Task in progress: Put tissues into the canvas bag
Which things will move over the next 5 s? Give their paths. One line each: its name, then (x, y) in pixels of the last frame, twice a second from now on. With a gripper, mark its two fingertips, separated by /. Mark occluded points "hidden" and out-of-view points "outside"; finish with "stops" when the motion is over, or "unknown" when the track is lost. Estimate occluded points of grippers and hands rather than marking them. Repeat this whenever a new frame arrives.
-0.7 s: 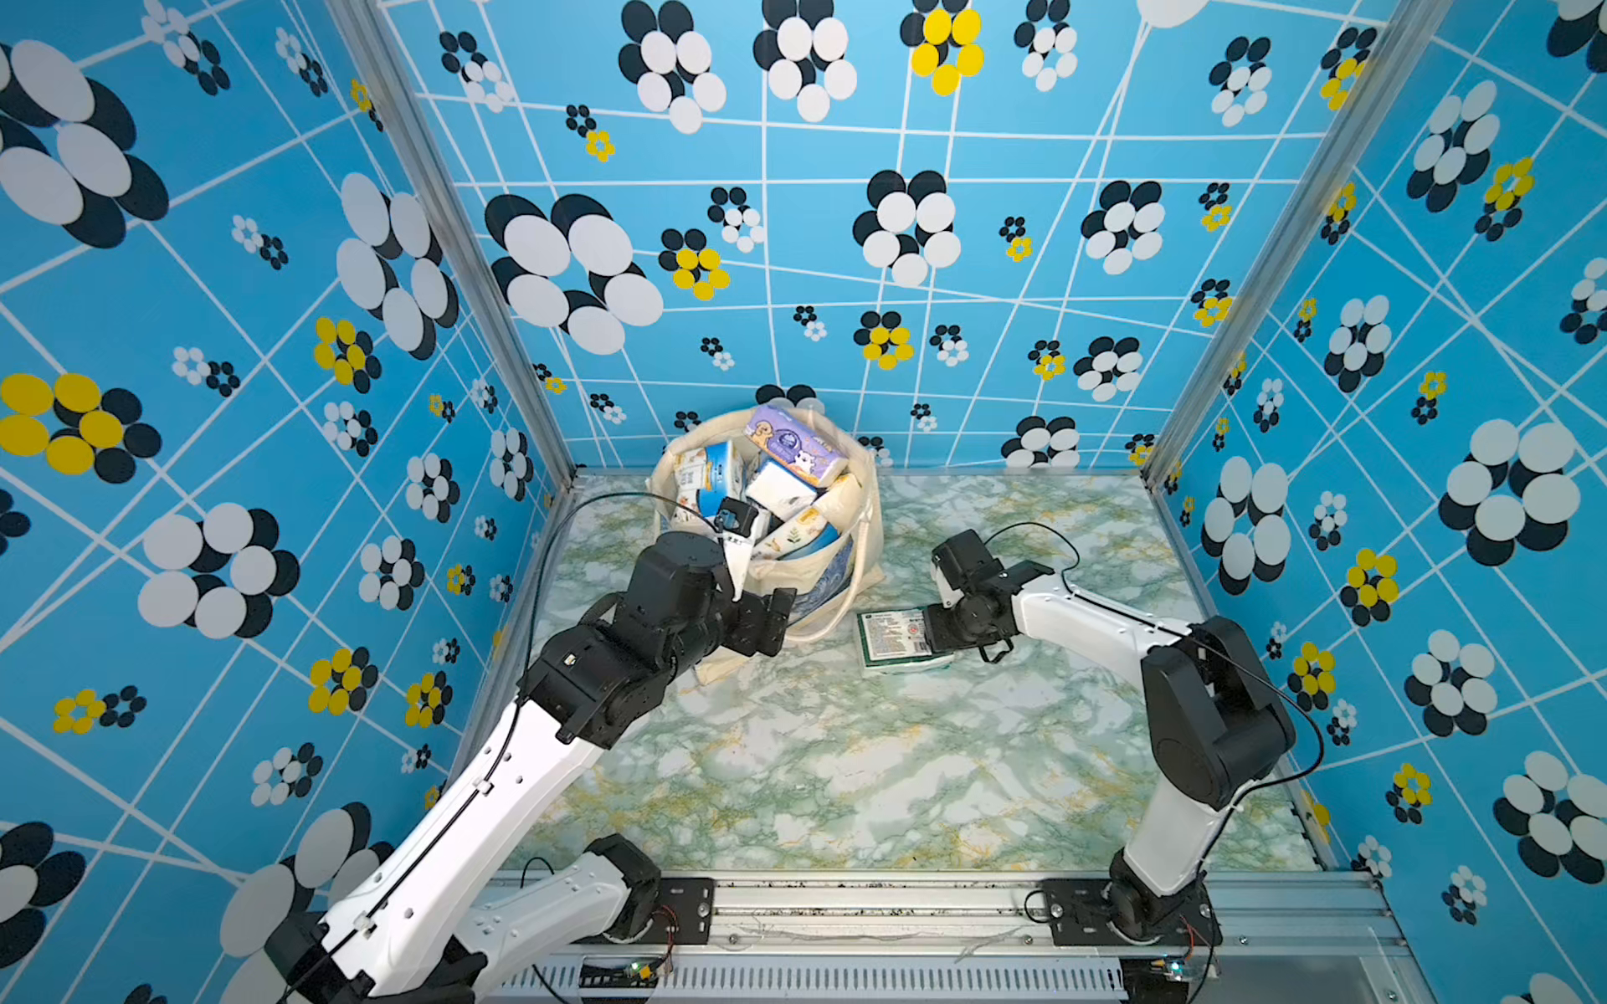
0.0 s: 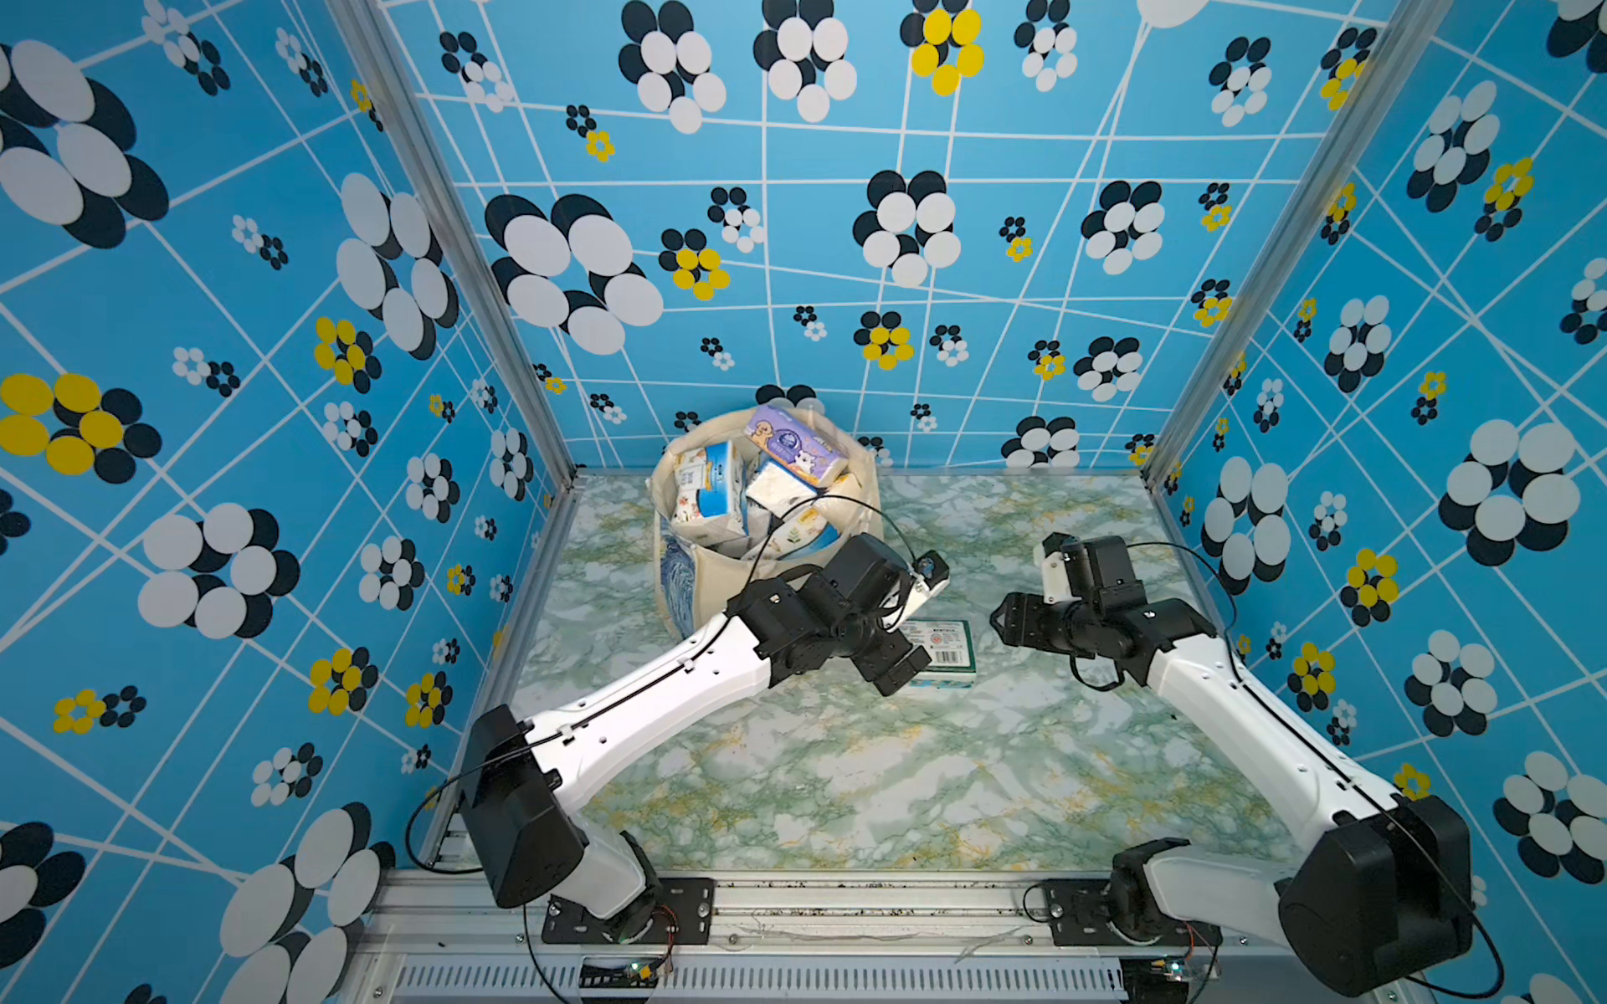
green and white tissue pack: (937, 650) (937, 650) (937, 650) (937, 650) (944, 615) (929, 526) (865, 447) (822, 502) (806, 511) stops
robot's left gripper: (879, 602)/(922, 660) (910, 632)/(926, 698) (919, 641)/(924, 703) (930, 649)/(931, 670) (934, 644)/(936, 648) (928, 548)/(931, 553) (832, 479)/(837, 484) (808, 509)/(811, 513) (780, 496)/(814, 533) (639, 470)/(678, 475) (621, 543)/(651, 534)
robot's right gripper: (992, 620)/(1033, 626) (1017, 619)/(1059, 629) (1019, 623)/(1062, 633) (1020, 626)/(1063, 637) (1027, 624)/(1071, 636) (1030, 619)/(1074, 630) (1026, 618)/(1069, 630) (1025, 616)/(1067, 628) (1016, 618)/(1057, 630) (1012, 602)/(1053, 614) (927, 500)/(960, 506)

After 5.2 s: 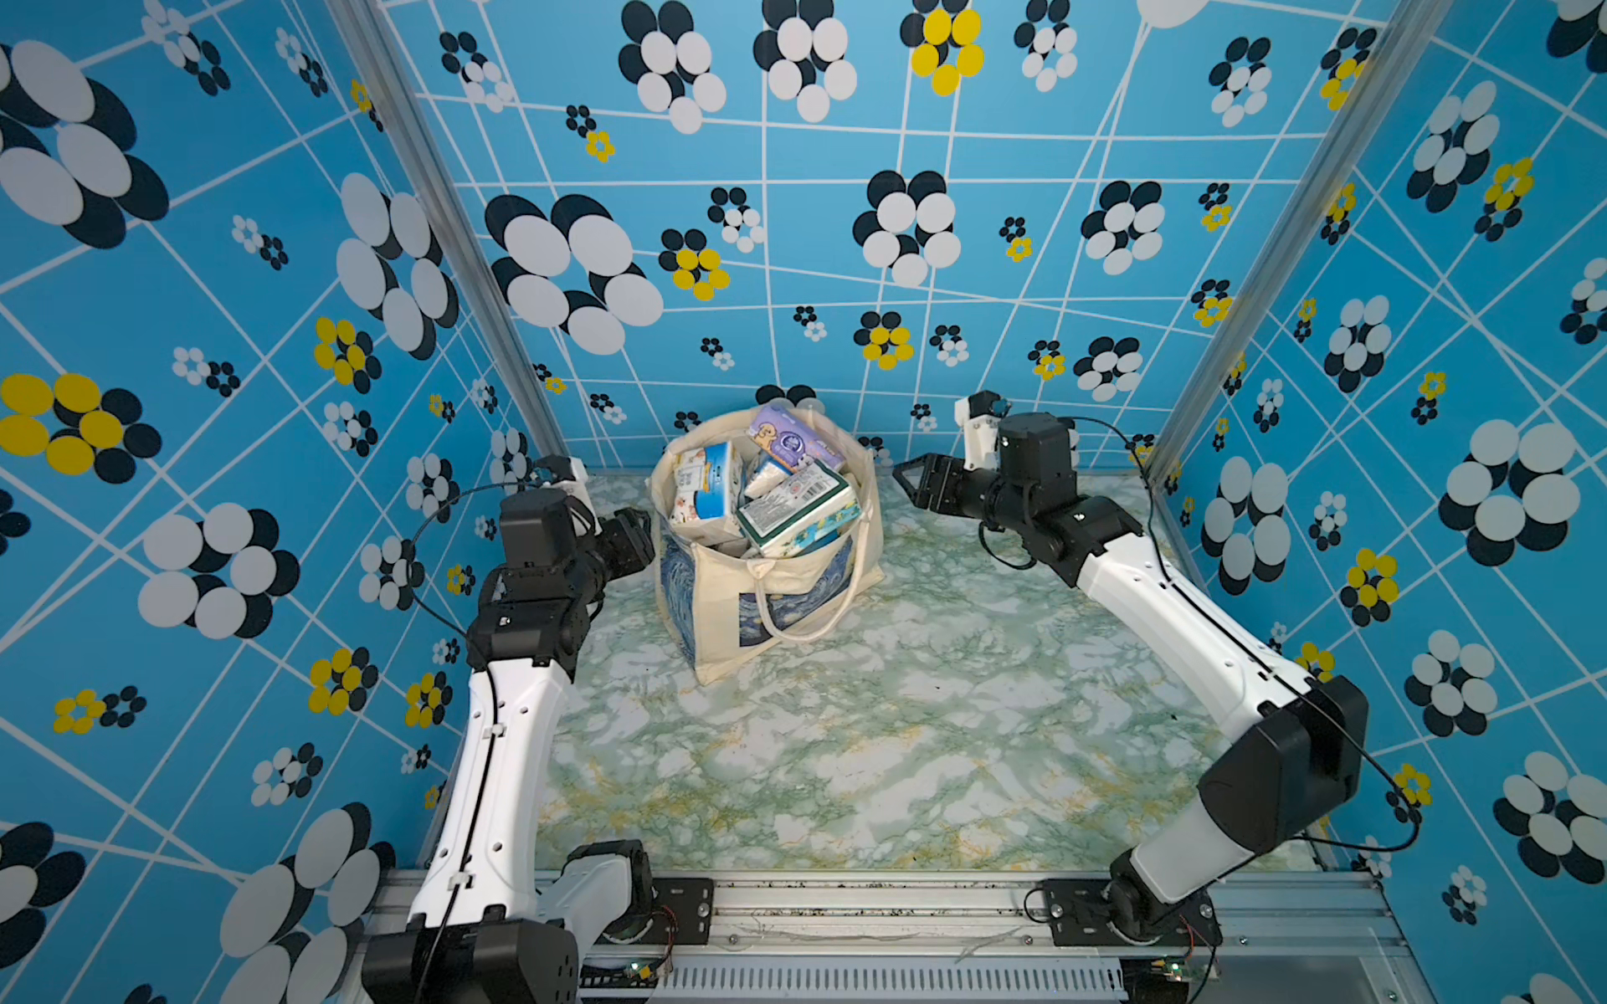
green and white tissue pack: (801, 512) (803, 512) (805, 512) (820, 517) (871, 536) (886, 542) stops
cream and blue canvas bag: (766, 535) (768, 535) (769, 535) (785, 539) (835, 556) (849, 562) stops
robot's left gripper: (610, 528)/(647, 516) (628, 498)/(665, 482) (644, 501)/(667, 491) (687, 495)/(688, 495) (739, 518)/(739, 518) (649, 528)/(674, 522) (618, 593)/(671, 578) (639, 627)/(696, 622) (648, 602)/(706, 603) stops
robot's right gripper: (895, 470)/(928, 476) (853, 450)/(889, 455) (858, 470)/(872, 470) (885, 479)/(887, 479) (956, 502)/(962, 502) (1005, 497)/(1070, 505) (1058, 557)/(1127, 575) (1056, 573)/(1124, 590) (1062, 605)/(1130, 617) (1057, 621)/(1120, 631) (1055, 597)/(1116, 606)

